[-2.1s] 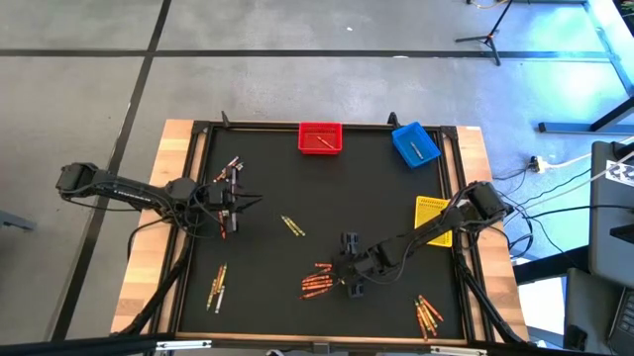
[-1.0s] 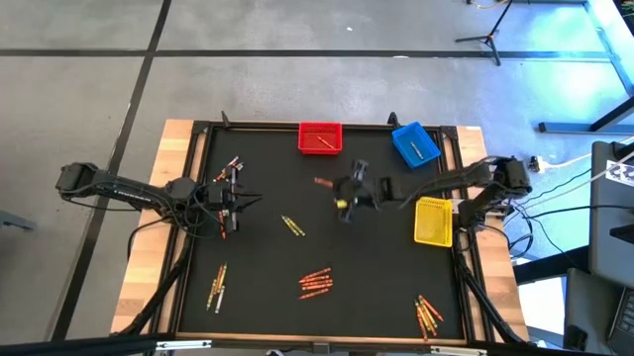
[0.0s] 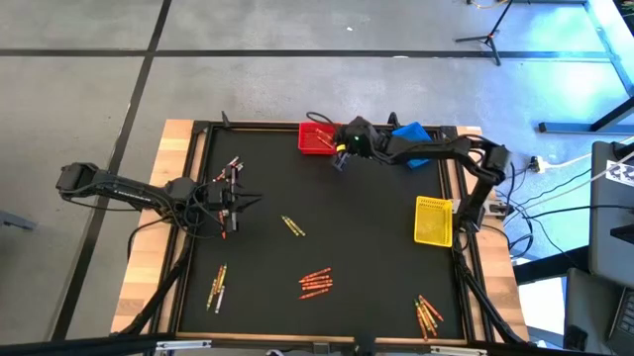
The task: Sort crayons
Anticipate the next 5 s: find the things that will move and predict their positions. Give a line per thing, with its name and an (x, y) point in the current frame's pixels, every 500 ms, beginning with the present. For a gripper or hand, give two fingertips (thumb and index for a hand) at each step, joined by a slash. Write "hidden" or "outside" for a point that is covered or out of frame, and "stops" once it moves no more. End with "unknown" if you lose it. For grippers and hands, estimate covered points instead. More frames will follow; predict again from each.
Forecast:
red-orange crayon: (327, 136) (326, 133) (326, 130) (323, 134) (320, 138) (315, 145) stops
right gripper: (329, 140)/(332, 137) (327, 137)/(330, 134) (326, 133)/(329, 131) (324, 138)/(327, 134) (322, 142)/(325, 137) (321, 143)/(326, 136) (323, 150)/(327, 142) (326, 188)/(328, 180) (329, 226)/(328, 217) (325, 244)/(324, 236) (322, 263)/(320, 256)

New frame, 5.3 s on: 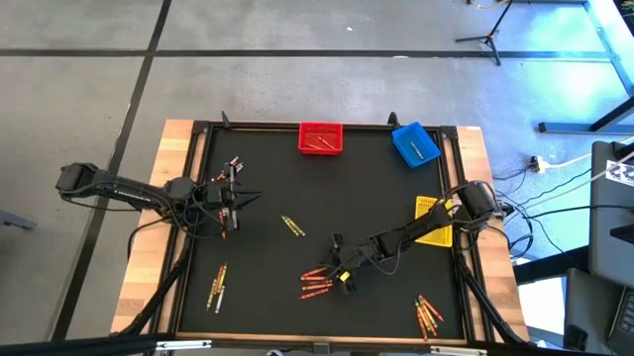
red-orange crayon: (316, 271) (316, 267) (319, 263) (320, 237) (323, 180) (327, 137) (326, 122) (323, 133) (321, 140) (319, 142) (318, 144)
right gripper: (320, 274)/(318, 267) (320, 268)/(319, 264) (322, 264)/(321, 260) (325, 239)/(324, 235) (327, 183)/(329, 179) (330, 141)/(333, 138) (328, 127)/(331, 124) (325, 136)/(328, 134) (323, 143)/(326, 139) (322, 144)/(326, 138) (320, 159)/(324, 151)
human hand: outside outside outside outside outside outside (361, 353)/(363, 346) (362, 352)/(361, 341) (363, 352)/(359, 337) (362, 350)/(358, 334) (361, 349)/(357, 332)

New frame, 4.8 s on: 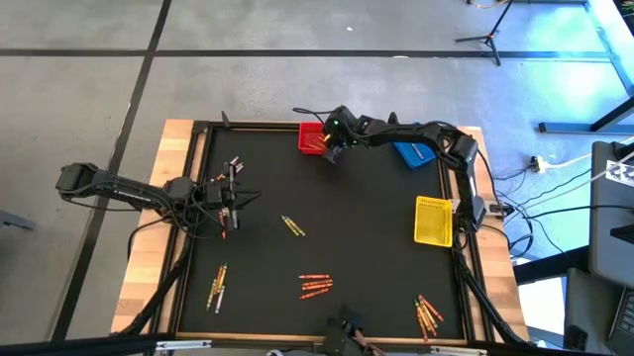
red-orange crayon: (314, 276) (314, 276) (314, 276) (314, 276) (314, 276) (314, 276) (315, 271) (316, 262) (317, 253) (319, 209) (321, 155)
right gripper: (321, 144)/(326, 136) (319, 180)/(321, 172) (317, 216)/(317, 208) (314, 249)/(312, 241) (311, 272)/(309, 263) (311, 278)/(310, 271) (312, 274)/(311, 268) (312, 265)/(311, 260) (313, 256)/(312, 252) (316, 212)/(315, 208) (319, 156)/(321, 152)

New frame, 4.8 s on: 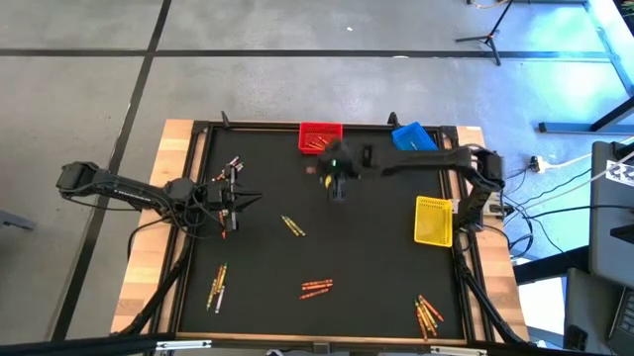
red-orange crayon: (321, 172) (322, 130) (323, 132) (323, 135) stops
right gripper: (318, 173)/(319, 169) (321, 132)/(323, 128) (321, 134)/(323, 130) (322, 136)/(324, 133) (321, 139)/(324, 134) (320, 144)/(324, 136) (317, 187)/(318, 178) (318, 240)/(317, 231) (319, 275)/(317, 266) (316, 285)/(314, 278) (317, 279)/(315, 273)
human hand: outside (357, 352)/(353, 342) (359, 350)/(354, 337) (361, 347)/(356, 331) (363, 345)/(357, 326) outside outside outside outside outside outside

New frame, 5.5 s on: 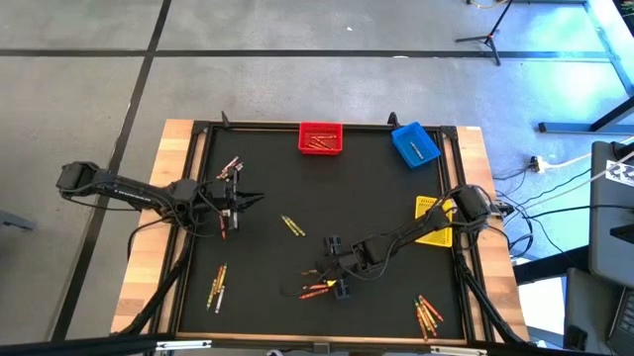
red-orange crayon: (316, 271) (317, 247) (318, 203) (323, 147) (326, 134) (322, 140) stops
right gripper: (317, 273)/(316, 269) (318, 249)/(317, 245) (318, 205)/(319, 201) (322, 149)/(324, 145) (325, 136)/(328, 133) (323, 141)/(328, 134) (321, 153)/(325, 145) (315, 226)/(315, 218) (313, 276)/(311, 268) (314, 288)/(313, 281) (316, 284)/(315, 279)

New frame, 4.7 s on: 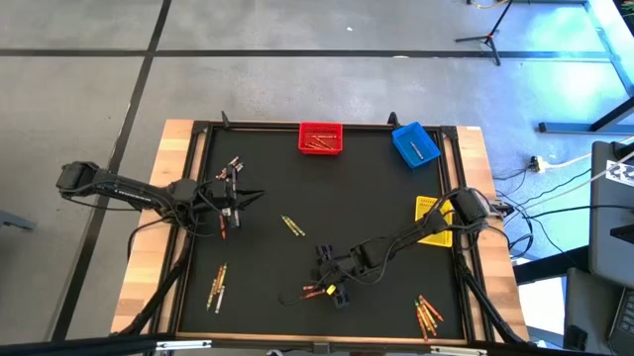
red-orange crayon: (318, 287) (318, 277) (317, 271) (318, 243) (319, 193) (319, 152) (323, 137) (324, 134) (324, 138) stops
right gripper: (315, 290)/(314, 284) (316, 280)/(315, 276) (316, 273)/(315, 269) (317, 245)/(316, 241) (318, 195)/(318, 191) (318, 154)/(319, 150) (321, 139)/(323, 135) (322, 135)/(325, 132) (319, 147)/(323, 140) (315, 202)/(316, 194) (313, 251)/(312, 243)

